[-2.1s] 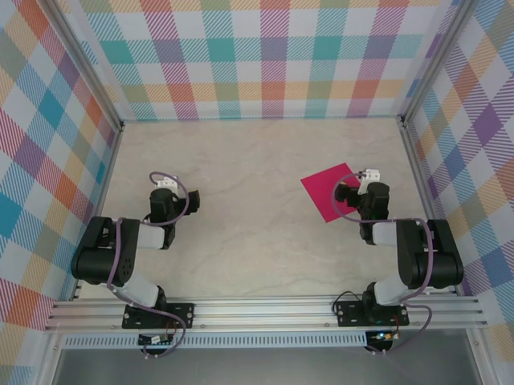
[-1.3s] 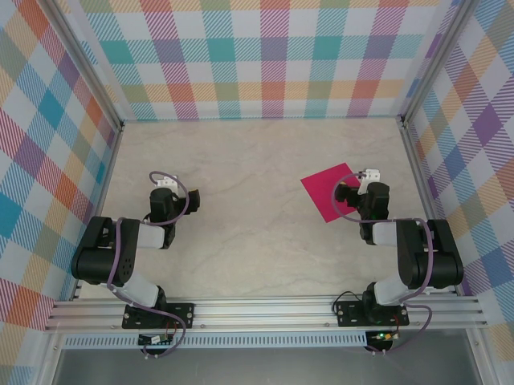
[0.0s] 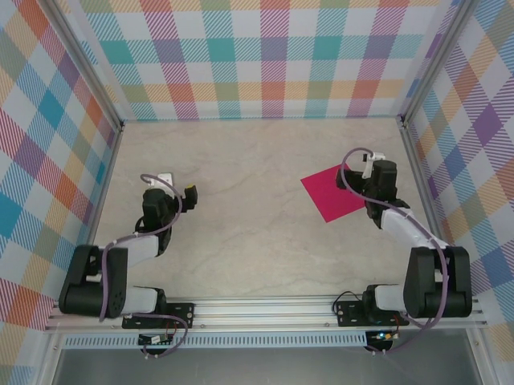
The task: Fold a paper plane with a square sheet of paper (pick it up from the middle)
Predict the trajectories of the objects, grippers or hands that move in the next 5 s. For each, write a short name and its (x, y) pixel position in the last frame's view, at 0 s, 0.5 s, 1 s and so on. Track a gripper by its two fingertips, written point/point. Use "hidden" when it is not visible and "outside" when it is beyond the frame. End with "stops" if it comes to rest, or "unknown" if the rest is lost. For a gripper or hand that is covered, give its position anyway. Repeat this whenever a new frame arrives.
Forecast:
red square paper sheet: (337, 192) (337, 192) (337, 192) (336, 192) (327, 197) (302, 208) (300, 212) (298, 215) (296, 218) (290, 219) (286, 219)
robot's left gripper: (162, 187)/(189, 186) (138, 182)/(166, 172) (153, 195)/(177, 181) (161, 199)/(185, 187) (169, 206)/(191, 193) (182, 212)/(201, 199) (190, 211)/(208, 198) (195, 216)/(213, 203) (198, 219)/(218, 207) (200, 202)/(221, 190) (201, 211)/(221, 201)
robot's right gripper: (343, 172)/(370, 175) (334, 182)/(357, 192) (322, 188)/(340, 199) (321, 189)/(336, 201) (312, 195)/(327, 207) (288, 208)/(306, 219) (303, 200)/(319, 211) (296, 213)/(312, 224) (299, 216)/(316, 225) (291, 221)/(306, 229) (288, 219)/(306, 224)

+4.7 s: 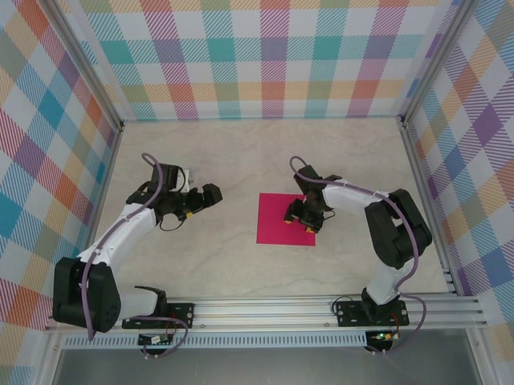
robot's right gripper: (289, 222)/(305, 229) (284, 216)/(302, 219) (281, 224)/(298, 220) (273, 212)/(300, 215) (269, 214)/(296, 218) (269, 216)/(295, 219) (271, 218)/(295, 219) (269, 217)/(295, 217) (269, 223)/(296, 221) (272, 222)/(296, 221) (277, 221)/(287, 221)

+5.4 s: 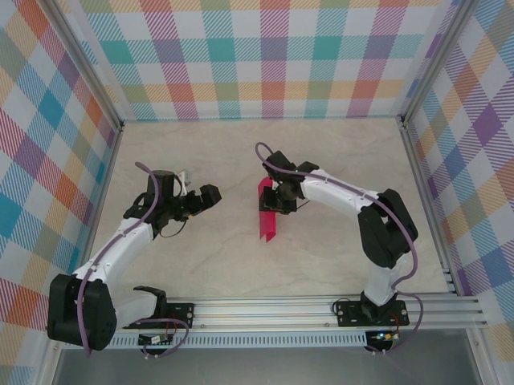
red square paper sheet: (267, 209) (262, 214) (267, 218) (270, 219) stops
robot's left gripper: (201, 207)/(220, 196) (204, 208)/(222, 197) (217, 213)/(236, 204) (225, 213)/(245, 205) (225, 214)/(246, 206) (224, 213)/(246, 206) (224, 214)/(246, 206) (225, 215)/(246, 207) (226, 215)/(245, 208) (228, 215)/(244, 209) (242, 214)/(244, 213)
robot's right gripper: (263, 210)/(273, 211) (253, 210)/(262, 213) (266, 217)/(281, 223) (274, 218)/(290, 223) (274, 222)/(291, 226) stops

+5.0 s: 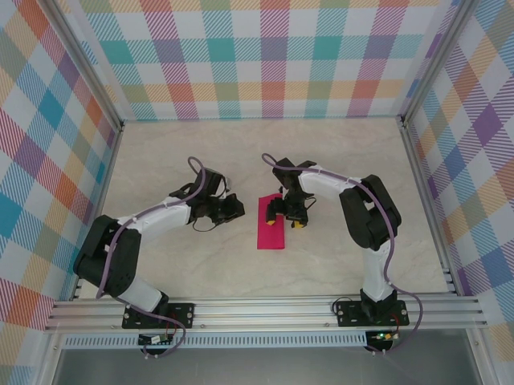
robot's left gripper: (243, 214)/(244, 213) (259, 216)/(259, 216) (263, 220)/(263, 220) stops
robot's right gripper: (273, 224)/(293, 226) (273, 224)/(293, 226) (273, 224)/(293, 227) (273, 224)/(293, 227) (276, 204)/(293, 208) (275, 216)/(276, 217) (275, 221)/(277, 221) (279, 226)/(280, 227) (279, 226)/(281, 227) (278, 223)/(279, 224) (280, 231)/(281, 232)

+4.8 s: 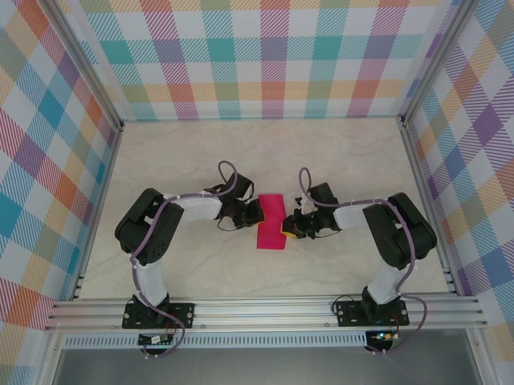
robot's right gripper: (280, 232)/(281, 232) (278, 232)/(279, 233) (279, 239)/(281, 240) (279, 244)/(281, 245) (281, 245)/(283, 246) (279, 242)/(280, 242) (279, 245)/(281, 246) (279, 249)/(280, 249) (278, 231)/(279, 231) (279, 230)/(280, 231) (275, 219)/(276, 220)

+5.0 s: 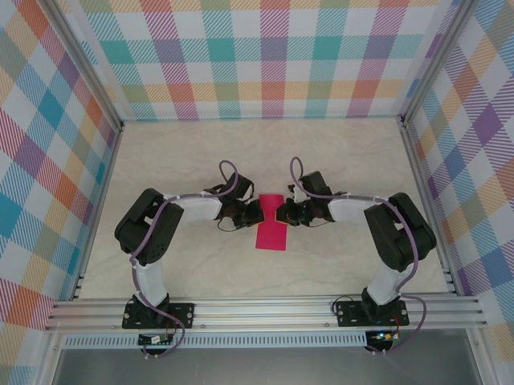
robot's right gripper: (275, 219)/(276, 219) (278, 221)/(279, 222) (279, 216)/(280, 216) (279, 214)/(280, 214) (279, 202)/(280, 203) (280, 207)/(281, 207) (280, 203)/(281, 203) (281, 205)/(282, 205) (282, 199)/(283, 200) (283, 197)/(284, 198) (280, 193)/(282, 194)

